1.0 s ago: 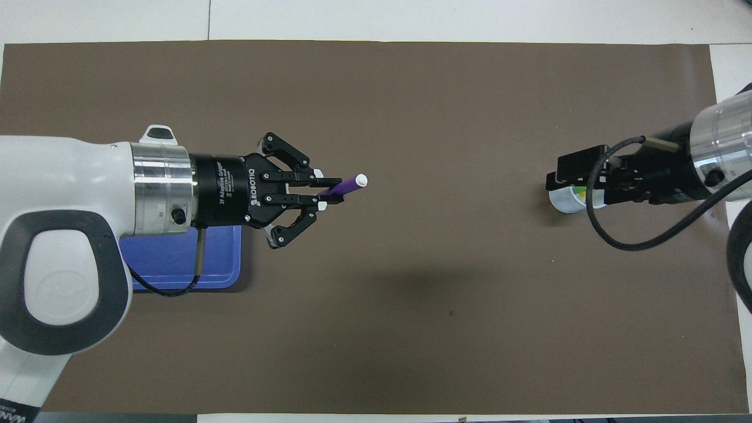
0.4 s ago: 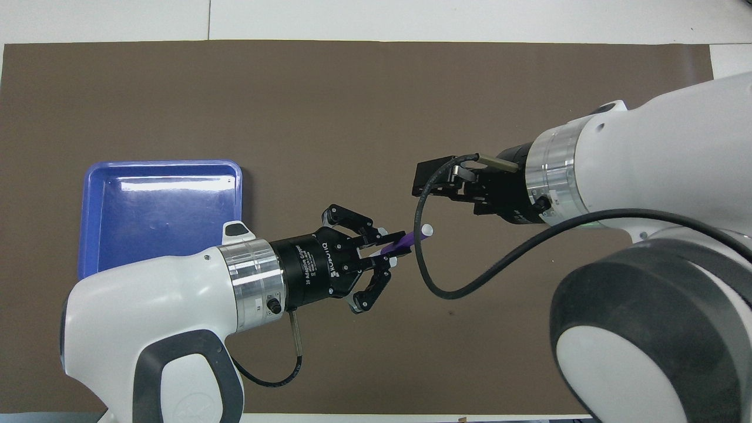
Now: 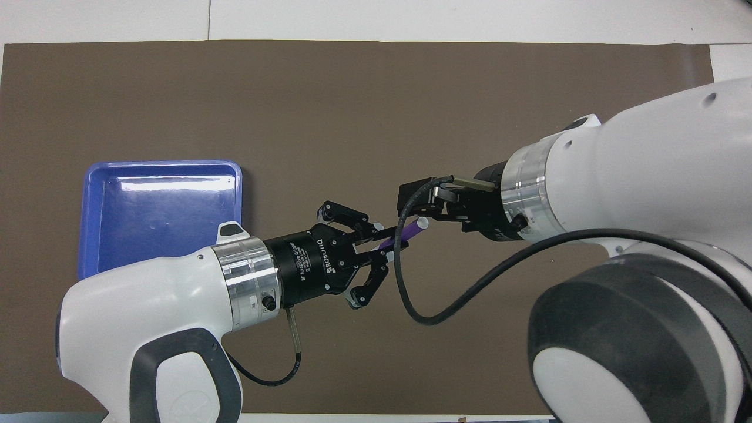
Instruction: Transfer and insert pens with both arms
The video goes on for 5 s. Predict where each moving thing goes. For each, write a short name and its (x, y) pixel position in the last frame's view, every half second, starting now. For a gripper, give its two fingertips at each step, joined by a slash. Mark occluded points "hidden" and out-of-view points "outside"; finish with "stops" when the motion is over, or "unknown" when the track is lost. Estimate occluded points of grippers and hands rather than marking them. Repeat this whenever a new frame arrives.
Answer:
purple pen: (401, 236) (394, 236) (392, 234) (391, 234) (398, 232) (435, 215) (535, 182) (610, 170) (630, 177) (612, 179) (599, 185)
robot's left gripper: (398, 229)/(403, 240) (395, 227)/(401, 238) (392, 225)/(397, 236) (393, 226)/(398, 237) (389, 221)/(399, 241) (370, 204)/(399, 263) (325, 177)/(356, 231) (297, 163)/(330, 214) (293, 160)/(326, 212) (282, 155)/(316, 206) (294, 170)/(316, 223)
robot's right gripper: (454, 234)/(394, 224) (448, 229)/(388, 219) (439, 224)/(384, 216) (411, 223)/(400, 221) (413, 220)/(402, 219) (469, 192)/(458, 193) (582, 156)/(571, 159) (664, 155)/(654, 159) (639, 167)/(630, 170) (622, 170)/(613, 173) (611, 179)/(603, 181)

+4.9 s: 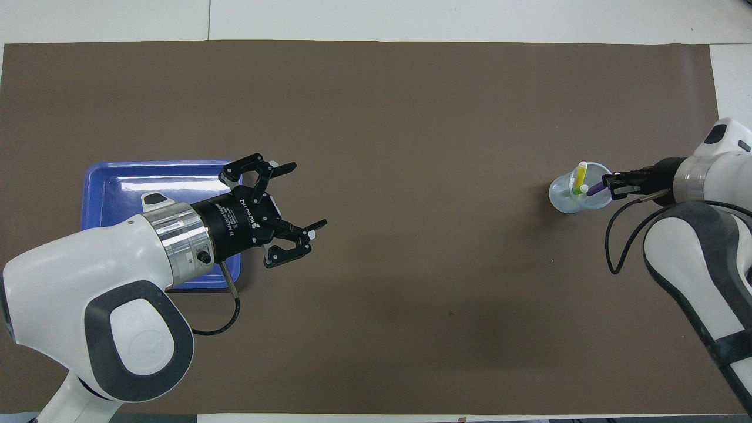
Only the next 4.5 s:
purple pen: (599, 186) (597, 183) (595, 181) (596, 194) (586, 194) stops
robot's left gripper: (296, 170)/(321, 222) (259, 167)/(262, 225) (197, 193)/(165, 240) (133, 236)/(73, 249) (136, 234)/(70, 227) (124, 209)/(55, 205) (125, 206)/(59, 204) (114, 216)/(46, 214) stops
robot's right gripper: (611, 179)/(603, 181) (614, 169)/(605, 171) (631, 164)/(596, 173) (671, 154)/(621, 162) (730, 154)/(667, 157) (728, 178)/(663, 179) (741, 180)/(676, 179) (723, 179)/(658, 180) (716, 179)/(650, 180) (718, 183)/(653, 183)

